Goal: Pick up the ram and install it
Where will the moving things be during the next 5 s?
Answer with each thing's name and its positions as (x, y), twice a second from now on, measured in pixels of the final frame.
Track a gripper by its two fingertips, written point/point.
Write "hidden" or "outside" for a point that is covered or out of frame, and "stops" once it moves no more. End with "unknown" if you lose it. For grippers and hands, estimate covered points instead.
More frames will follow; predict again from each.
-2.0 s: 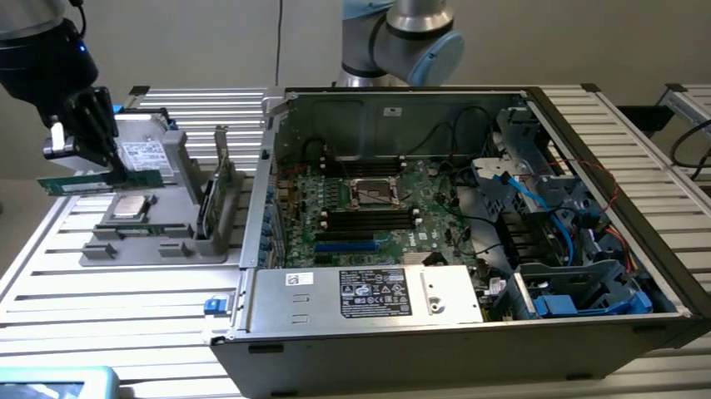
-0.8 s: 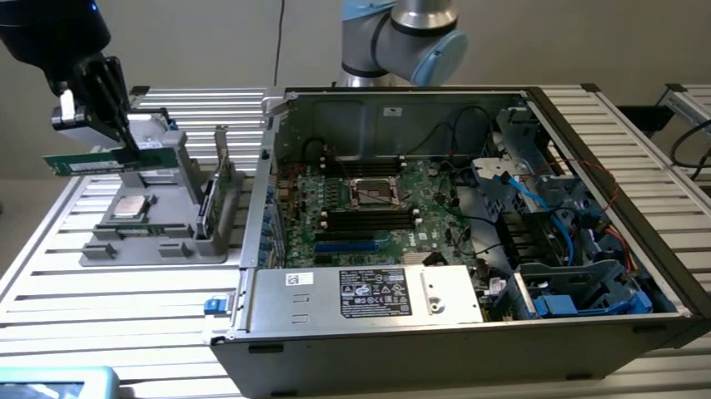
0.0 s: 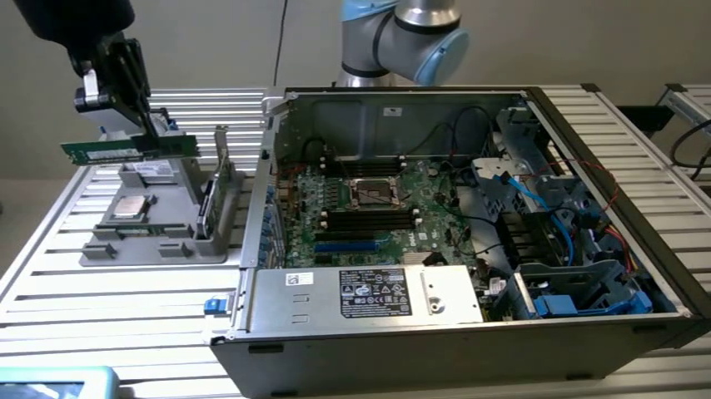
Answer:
green RAM stick: (130, 150) (149, 147) (168, 144) (187, 140) (207, 137) (229, 136) (251, 135) (273, 135) (294, 134) (313, 133) (333, 132)
gripper: (151, 146)/(150, 149) (168, 143)/(168, 145) (186, 138)/(186, 141) (207, 136)/(206, 138) (228, 134)/(228, 137) (249, 133)/(249, 136) (271, 133)/(271, 135) (293, 132)/(293, 134) (314, 132)/(315, 134) (335, 132)/(336, 134) (357, 132)/(358, 134)

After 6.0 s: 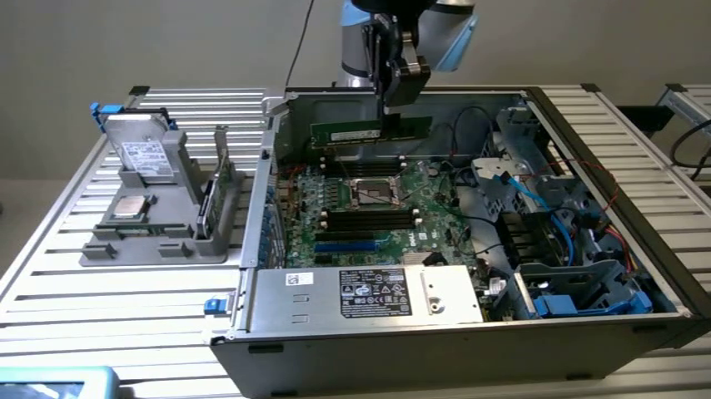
gripper: (388, 128)/(389, 130) (394, 128)/(395, 130) (398, 126)/(400, 128) (400, 124)/(401, 126) (399, 121)/(400, 123) (398, 118)/(399, 120) (396, 120)/(397, 122) stops

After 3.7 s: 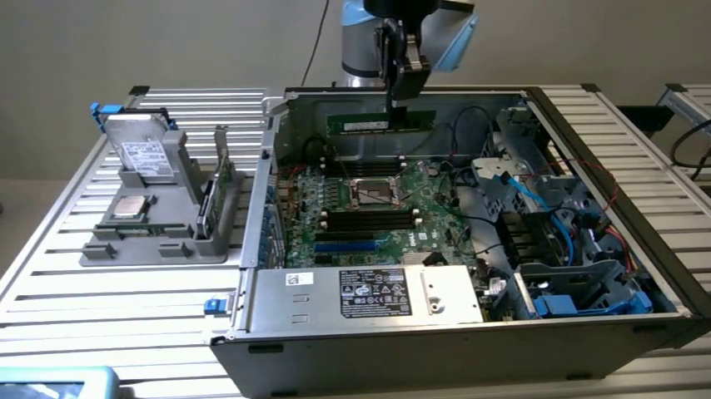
gripper: (395, 120)/(396, 122) (395, 121)/(395, 123) (394, 122)/(395, 124) (394, 123)/(394, 125) (393, 123)/(394, 125) (392, 121)/(393, 123) (392, 125)/(392, 127) (391, 128)/(392, 130) (389, 129)/(390, 131) stops

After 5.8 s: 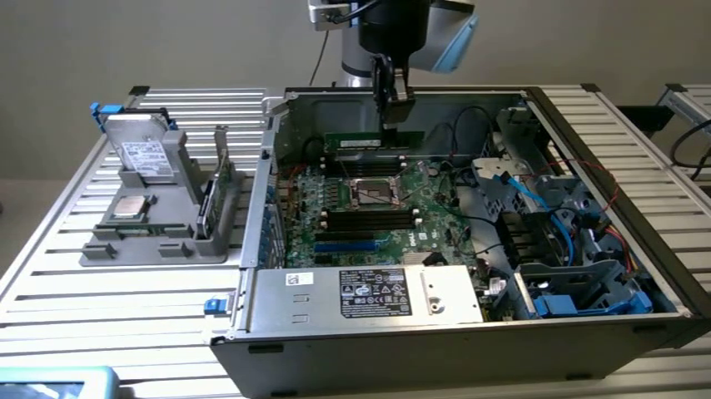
green RAM stick: (374, 142) (374, 146) (373, 151) (373, 156) (372, 160) (372, 165) (372, 169) (372, 174) (373, 178) (373, 183) (373, 187)
gripper: (387, 139)/(388, 141) (387, 144)/(387, 146) (386, 150)/(387, 151) (386, 154)/(386, 156) (386, 157)/(386, 159) (385, 161)/(386, 163) (385, 167)/(386, 168) (385, 172)/(386, 174) (385, 177)/(386, 179) (385, 181)/(385, 183) (384, 186)/(385, 187)

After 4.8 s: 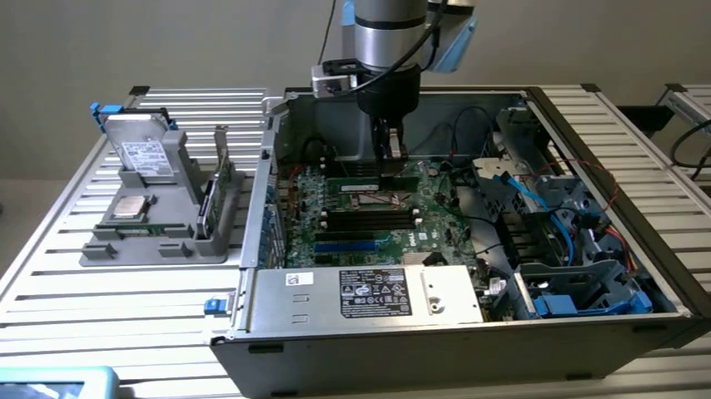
green RAM stick: (373, 185) (372, 190) (372, 193) (372, 194) (372, 197) (372, 201) (372, 204) (372, 206) stops
gripper: (384, 184)/(385, 186) (384, 188)/(385, 190) (384, 191)/(384, 193) (384, 192)/(384, 194) (384, 195)/(384, 197) (384, 199)/(384, 201) (384, 202)/(384, 204) (384, 205)/(384, 207) stops

